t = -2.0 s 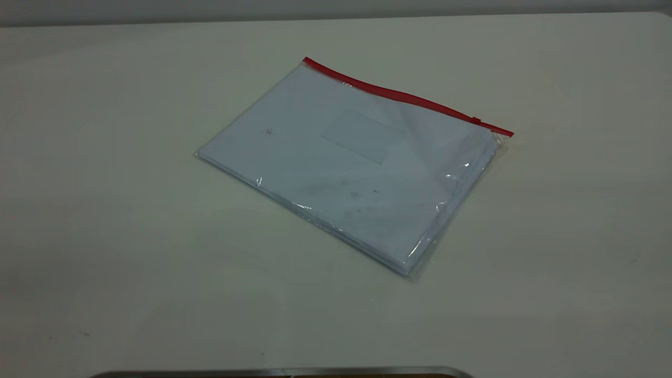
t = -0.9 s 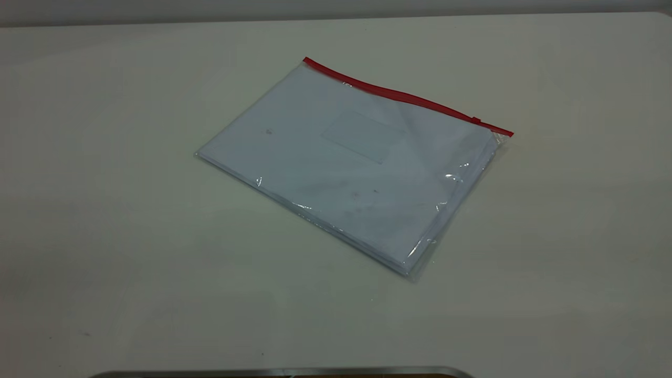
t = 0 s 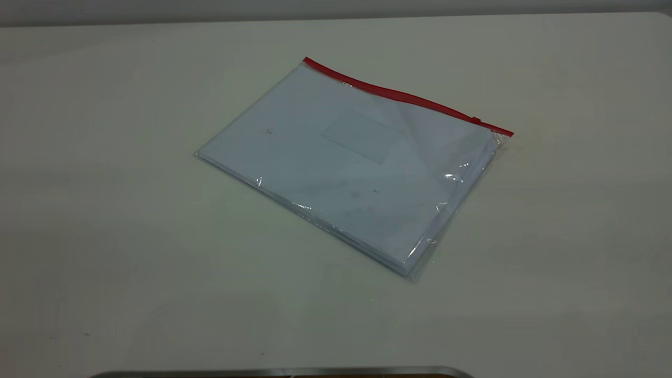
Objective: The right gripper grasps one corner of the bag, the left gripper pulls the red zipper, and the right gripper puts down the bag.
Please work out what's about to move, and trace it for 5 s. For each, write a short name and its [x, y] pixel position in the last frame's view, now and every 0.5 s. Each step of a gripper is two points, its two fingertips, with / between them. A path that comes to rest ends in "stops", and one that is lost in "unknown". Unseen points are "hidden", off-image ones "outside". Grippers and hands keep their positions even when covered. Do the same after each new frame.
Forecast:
clear plastic document bag with red zipper: [355, 160] [355, 160] [355, 160] [355, 160] [355, 160] [355, 160] [355, 160] [354, 159] [351, 158] [347, 157] [340, 155]
robot's left gripper: outside outside outside outside [125, 3]/[157, 6] [126, 3]/[158, 5] [127, 2]/[159, 4] outside stops
robot's right gripper: outside outside outside [626, 103]/outside [506, 96]/[535, 107] [485, 125]/[513, 133] [502, 131]/[529, 139] [481, 136]/[501, 146] [470, 133]/[488, 146] [459, 124]/[476, 136] [441, 111]/[442, 111]

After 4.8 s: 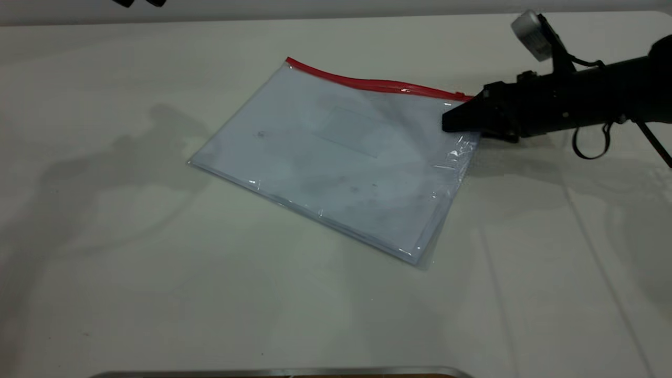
clear plastic document bag with red zipper: [343, 154] [337, 155] [279, 235] [263, 224] [247, 214] [240, 204] [255, 189] [314, 160] [372, 148] [383, 146] [388, 165]
robot's left gripper: outside [153, 7]/[179, 16] [245, 49]/[261, 68] [297, 55]/[310, 74] [306, 61]/[317, 75] [310, 66]/[314, 71] [312, 65]/[313, 67] [308, 60]/[309, 62] [272, 86]/[273, 88] [219, 106]/[220, 108] [222, 94]/[237, 106]
robot's right gripper: [444, 124]/[455, 129] [419, 104]/[420, 104] [357, 136]/[358, 136] [313, 105]/[313, 105] [311, 104]/[311, 103] [313, 102]/[313, 102] [327, 92]/[327, 92] [399, 58]/[399, 58] [461, 47]/[461, 47] [462, 48]/[462, 48] [467, 43]/[472, 44]

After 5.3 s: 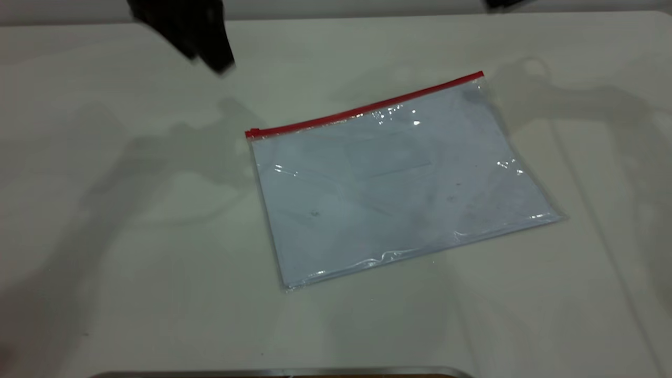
robot's left gripper: [197, 44]/[226, 58] outside outside outside outside outside outside outside outside outside outside

